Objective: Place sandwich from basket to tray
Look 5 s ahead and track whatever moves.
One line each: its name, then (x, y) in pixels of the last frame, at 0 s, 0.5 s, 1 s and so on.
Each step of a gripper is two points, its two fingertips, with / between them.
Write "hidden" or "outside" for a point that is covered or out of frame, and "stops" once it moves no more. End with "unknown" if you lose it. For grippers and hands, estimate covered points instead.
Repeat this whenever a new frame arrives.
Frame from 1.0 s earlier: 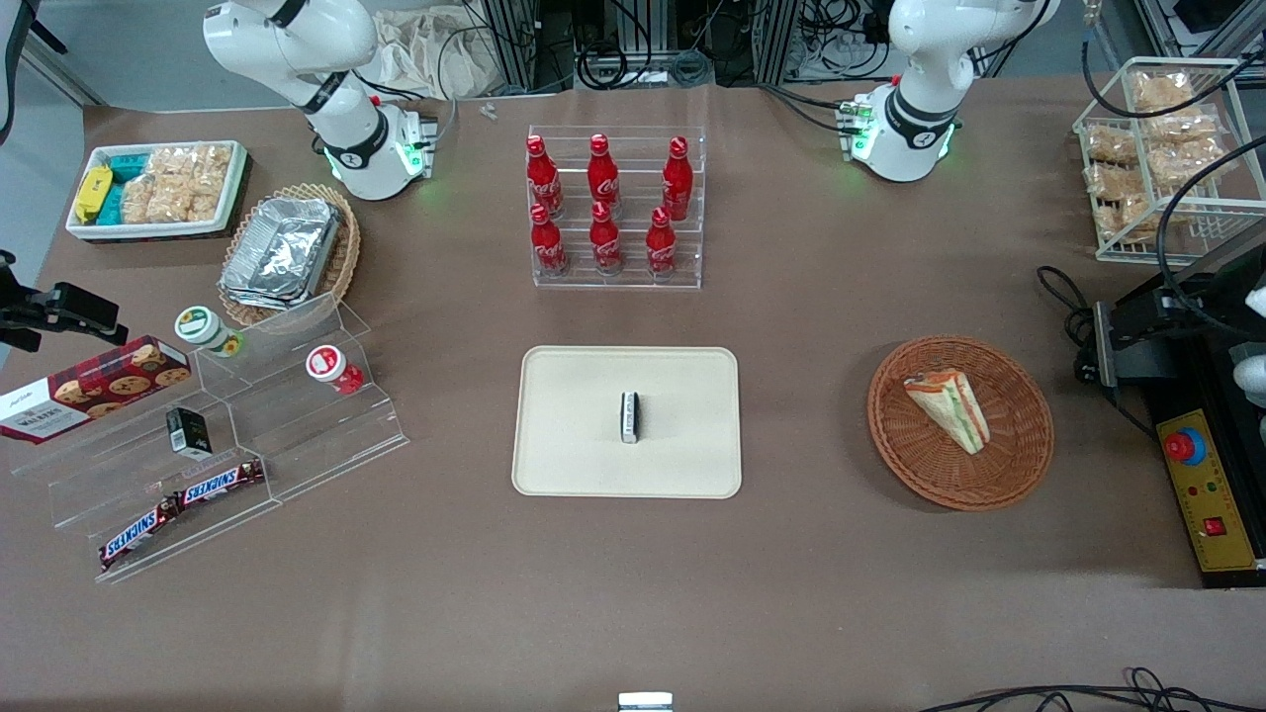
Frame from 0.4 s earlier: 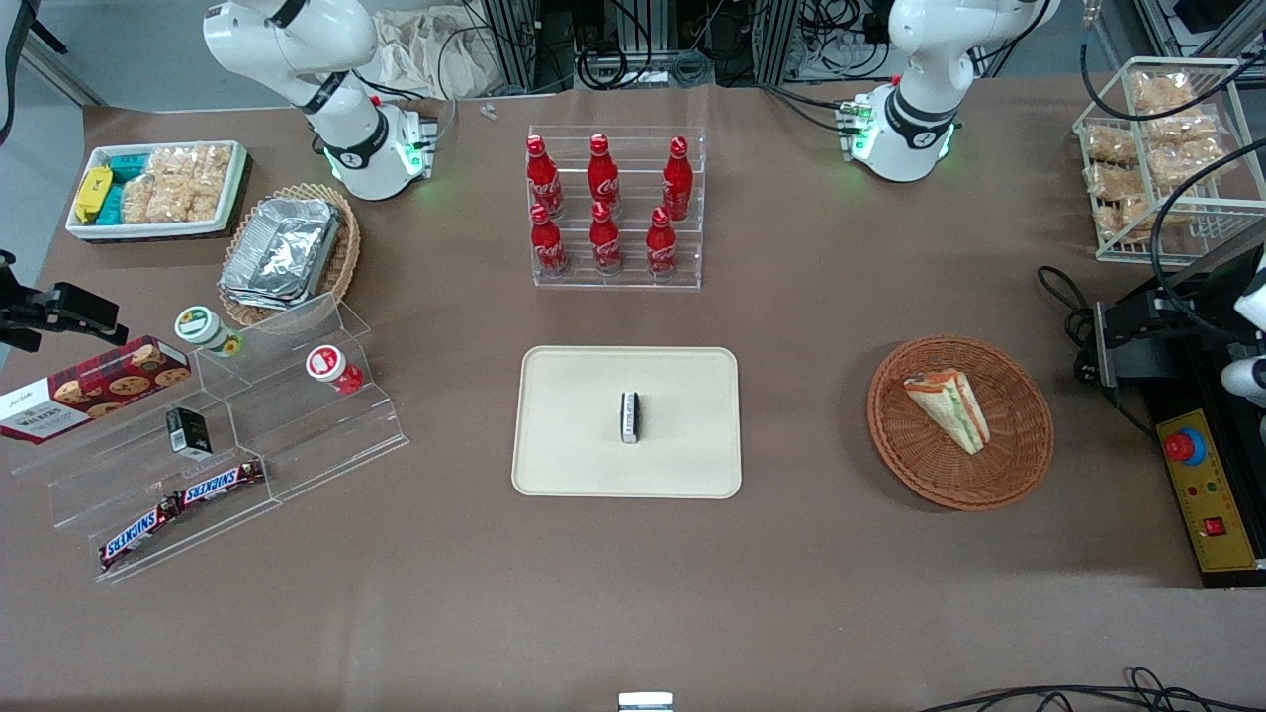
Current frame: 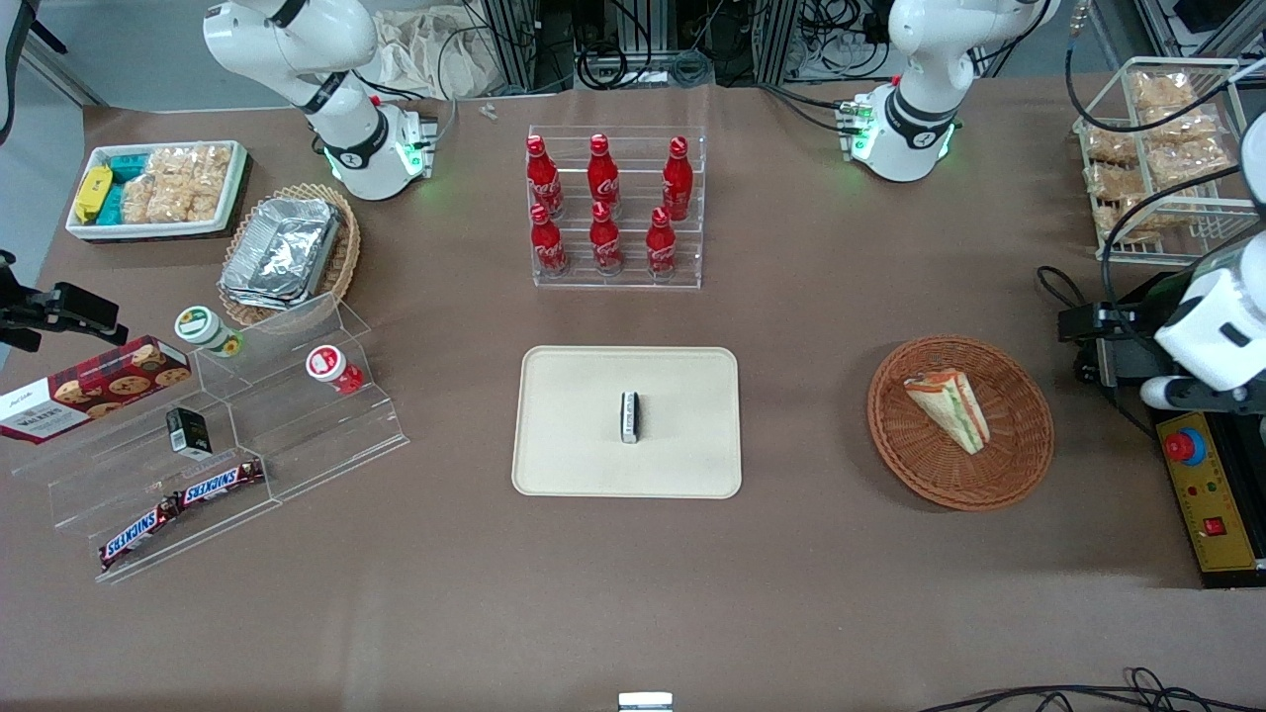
wrapped triangular sandwich: (949, 407) (949, 407) (949, 407) (949, 407) (951, 406) (956, 399) (981, 369) (906, 364) (782, 392) (724, 404) (712, 407)
gripper: (1060, 344)/(1137, 346) (1026, 376)/(1095, 371) (973, 411)/(1022, 386) (950, 415)/(990, 385) (936, 416)/(972, 388) (947, 407)/(960, 397) (977, 366)/(990, 358) (918, 348)/(928, 345) (767, 371)/(776, 371) (710, 389)/(718, 390) (703, 396)/(718, 398)

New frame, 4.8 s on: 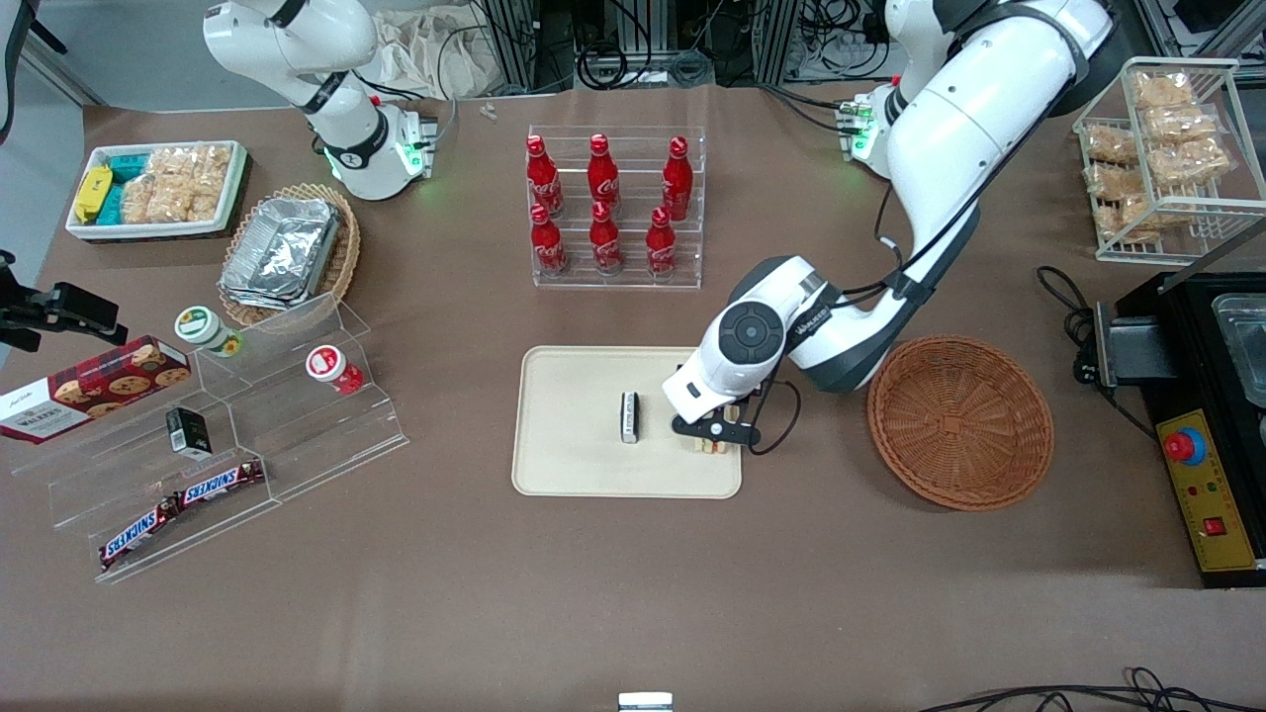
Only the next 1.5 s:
gripper: (706, 395)/(713, 396) (701, 392)/(740, 396) (760, 370)/(825, 372) (839, 378)/(911, 372)

